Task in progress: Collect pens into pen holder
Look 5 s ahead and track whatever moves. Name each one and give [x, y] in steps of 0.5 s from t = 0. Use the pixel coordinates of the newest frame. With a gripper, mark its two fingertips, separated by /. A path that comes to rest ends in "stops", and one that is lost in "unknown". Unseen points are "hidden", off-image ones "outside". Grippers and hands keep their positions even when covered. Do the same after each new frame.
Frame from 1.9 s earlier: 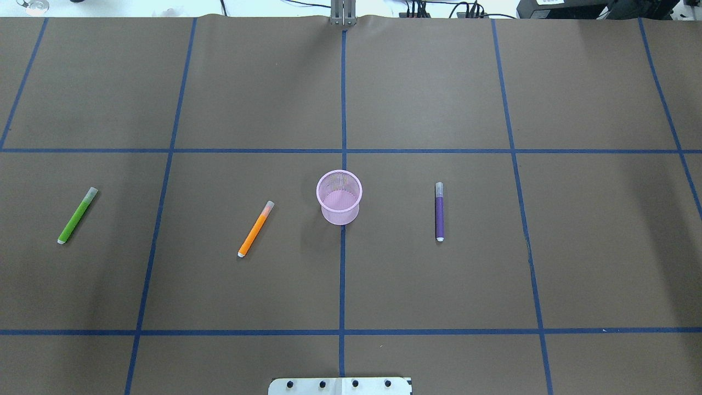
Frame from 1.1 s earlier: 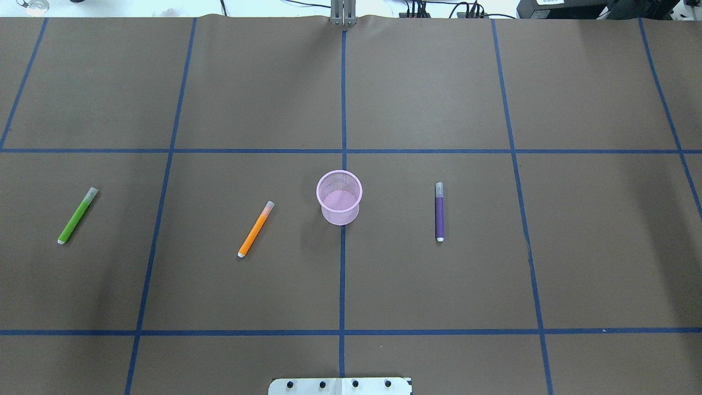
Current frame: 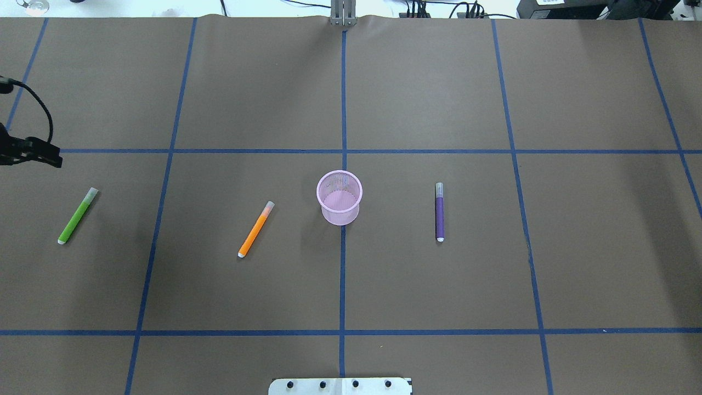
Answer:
green pen: [78, 215] [78, 215] [78, 215] [78, 215] [78, 215] [78, 215] [82, 216] [94, 209] [151, 162] [199, 122] [223, 114]
robot's left gripper: [13, 158]/[57, 161] [51, 184]/[92, 190] [60, 187]/[98, 192] [69, 194]/[105, 200] [73, 198]/[102, 203] [83, 202]/[99, 205] [87, 204]/[95, 206] [95, 200]/[102, 202] [148, 154]/[155, 155] [202, 101]/[210, 100] [224, 97]/[231, 97]

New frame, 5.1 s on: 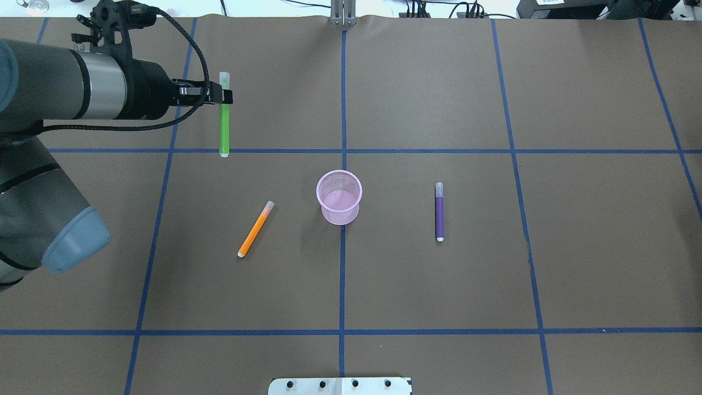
green pen: [225, 114] [226, 116] [226, 117] [228, 116] [236, 113] [251, 110] [319, 139] [337, 150] [338, 155] [339, 172] [342, 179]
yellow pen: hidden hidden hidden hidden hidden hidden hidden hidden [700, 139] [699, 130] [693, 119]
robot's left gripper: [224, 97]/[232, 97] [226, 99]/[234, 99] [226, 100]/[234, 100] [226, 100]/[234, 100] [226, 100]/[234, 100] [250, 93]/[257, 93] [324, 123]/[331, 124] [336, 132]/[343, 134] [338, 140]/[344, 142] [340, 156]/[346, 158] [340, 153]/[360, 159]
robot's right gripper: outside outside outside outside outside outside outside outside [700, 151]/outside [698, 143]/outside [692, 130]/[696, 127]

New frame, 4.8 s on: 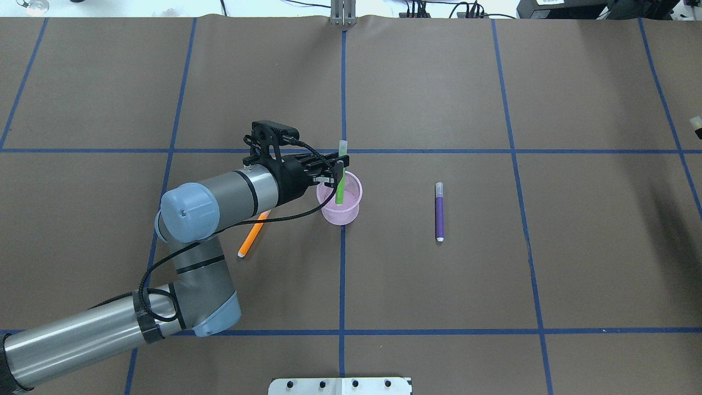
green pen: [341, 173] [344, 186] stops
yellow pen: [699, 127] [687, 109] [634, 77] [552, 75] [480, 99] [415, 128] [381, 149] [358, 155] [349, 154] stops
robot's left gripper: [343, 156]/[350, 159] [334, 149]/[367, 159] [288, 127]/[321, 130] [235, 126]/[267, 125] [242, 162]/[275, 167] [246, 190]/[280, 201] [244, 210]/[278, 225] [246, 215]/[279, 229] [248, 214]/[280, 228] [256, 216]/[277, 225] [257, 216]/[275, 224]
robot's right gripper: [695, 138]/[700, 136] [681, 107]/[686, 104] [622, 58]/[627, 57] [539, 56]/[544, 54] [450, 88]/[456, 87] [409, 111]/[415, 110] [375, 132]/[382, 130] [349, 139]/[356, 136] [339, 138]/[346, 136] stops

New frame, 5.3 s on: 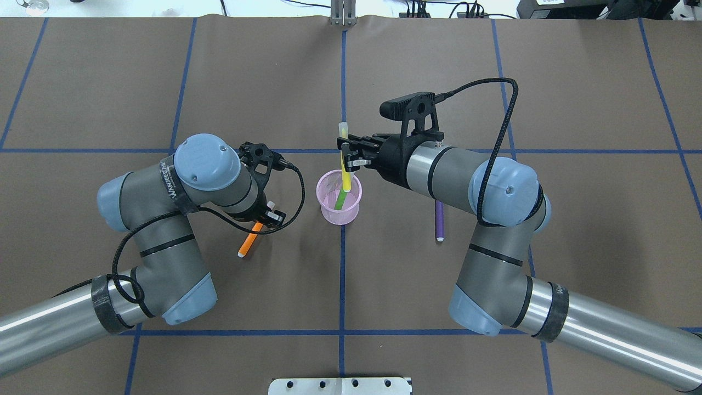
yellow pen: [346, 157] [346, 157] [343, 161] [335, 174] [335, 182] [336, 189] [336, 189] [336, 189] [336, 189] [338, 189] [342, 190]
orange pen: [256, 229] [259, 229] [256, 204] [248, 191] [252, 176] [258, 162] [284, 152] [310, 143] [323, 161] [329, 175] [335, 186]
robot's left gripper: [260, 218]/[271, 223] [264, 217]/[269, 220] [259, 191]/[266, 193] [252, 178]/[258, 180] [254, 160]/[261, 162] [274, 124]/[281, 126] [291, 108]/[297, 109] [316, 138]/[322, 139] [322, 153]/[327, 153] [328, 158]/[334, 159] [330, 156]/[358, 159]
robot's right gripper: [337, 142]/[344, 140] [337, 142]/[344, 139] [334, 145]/[341, 143] [325, 158]/[335, 155] [318, 169]/[349, 159] [369, 162]/[412, 159] [410, 170]/[454, 173] [421, 177]/[463, 182] stops

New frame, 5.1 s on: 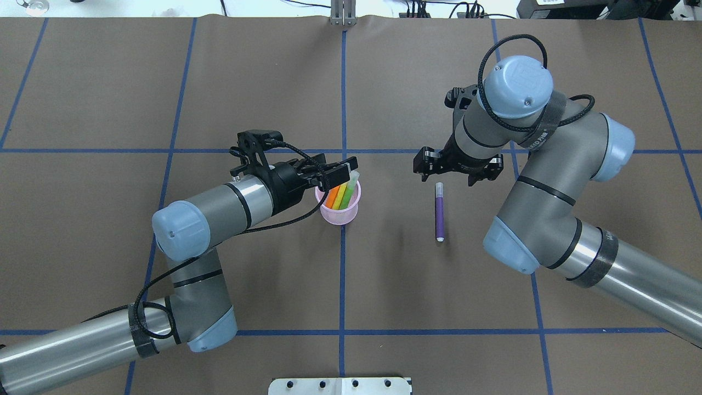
purple pen: [440, 212] [440, 212] [440, 212] [440, 212] [440, 212] [440, 212] [422, 167] [395, 122] [350, 132] [341, 154] [339, 173]
robot's left gripper: [329, 154]/[359, 158] [285, 126]/[320, 127] [240, 109]/[275, 108] [233, 110]/[268, 109] [231, 110]/[267, 109] [231, 109]/[266, 108] [203, 104]/[239, 107] [152, 112]/[188, 122] [85, 112]/[124, 123] [57, 111]/[98, 125] [55, 115]/[96, 128]
robot's right gripper: [423, 180]/[465, 185] [424, 192]/[465, 195] [424, 198]/[462, 201] [424, 202]/[455, 204] [427, 205]/[447, 206] [432, 205]/[439, 205] [424, 162]/[431, 162] [390, 106]/[397, 106] [342, 124]/[349, 124] [332, 155]/[340, 153] [333, 162]/[341, 160]

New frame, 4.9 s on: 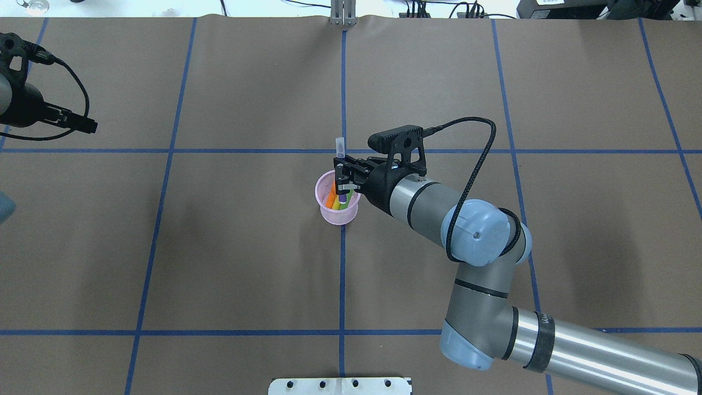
purple pen: [341, 171] [330, 182] stops
robot's left gripper: [55, 114]/[96, 128] [52, 113]/[92, 126] outside/[35, 98] outside outside outside outside outside outside outside outside
robot's right gripper: [334, 162]/[341, 160] [316, 163]/[347, 156] [368, 150]/[413, 143] [518, 104]/[566, 104] [662, 108]/outside outside outside outside stops

